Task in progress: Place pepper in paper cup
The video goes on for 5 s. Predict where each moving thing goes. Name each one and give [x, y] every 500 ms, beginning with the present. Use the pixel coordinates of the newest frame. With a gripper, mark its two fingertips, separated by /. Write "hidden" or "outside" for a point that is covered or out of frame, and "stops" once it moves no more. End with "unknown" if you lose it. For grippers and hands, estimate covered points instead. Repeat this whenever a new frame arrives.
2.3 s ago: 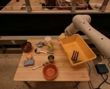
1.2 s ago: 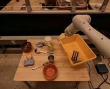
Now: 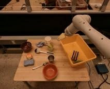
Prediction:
robot's right gripper: [68, 36]/[58, 40] [68, 36]/[59, 41] [77, 38]/[69, 45] [80, 39]/[72, 46] [77, 41]/[72, 51] [76, 44]/[72, 55] [76, 45]/[75, 57] [76, 47]/[75, 59] [76, 47]/[76, 59] [73, 50]/[76, 60] [73, 50]/[76, 61]

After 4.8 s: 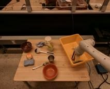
green pepper: [78, 62] [78, 62] [78, 62] [78, 62] [78, 62] [79, 63] [81, 64] [82, 65] [82, 65] stops
yellow plastic bin: [77, 50] [77, 50] [77, 50] [77, 50] [77, 50] [77, 51] [77, 52] [77, 52] [77, 53] stops
striped sponge: [75, 56] [75, 56] [75, 56] [75, 56] [75, 56] [76, 57] [76, 58] [77, 58] [77, 59] stops
robot's right gripper: [73, 50]/[76, 60] [73, 50]/[76, 60] [73, 50]/[76, 60] [74, 50]/[76, 60] [79, 53]/[77, 63] [83, 57]/[81, 66] [82, 58]/[80, 66] [83, 58]/[80, 67] [82, 58]/[80, 68] stops

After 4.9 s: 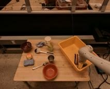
green pepper: [82, 66] [82, 66] [83, 64] [82, 64] [82, 64] [79, 60] [74, 55] [68, 48] [66, 40] [65, 38] [65, 38]
striped sponge: [77, 59] [77, 59] [77, 56] [77, 56] [77, 56] [77, 56] [76, 57] stops
robot's right gripper: [82, 59]/[80, 68] [82, 60]/[80, 67] [81, 62]/[81, 64] [81, 63]/[81, 64] [81, 63]/[81, 63] [77, 58]/[77, 59] [73, 54]/[73, 55] [67, 46]/[67, 47] [65, 39]/[65, 40] [64, 38]/[64, 38] [65, 38]/[65, 38]

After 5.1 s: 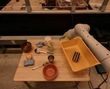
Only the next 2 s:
green pepper: [65, 38] [64, 37] [59, 36] [57, 35] [54, 35]
robot's right gripper: [65, 38]/[65, 38] [63, 37]/[63, 38] [59, 36]/[59, 36] [55, 34]/[54, 35] [54, 34]/[54, 35]

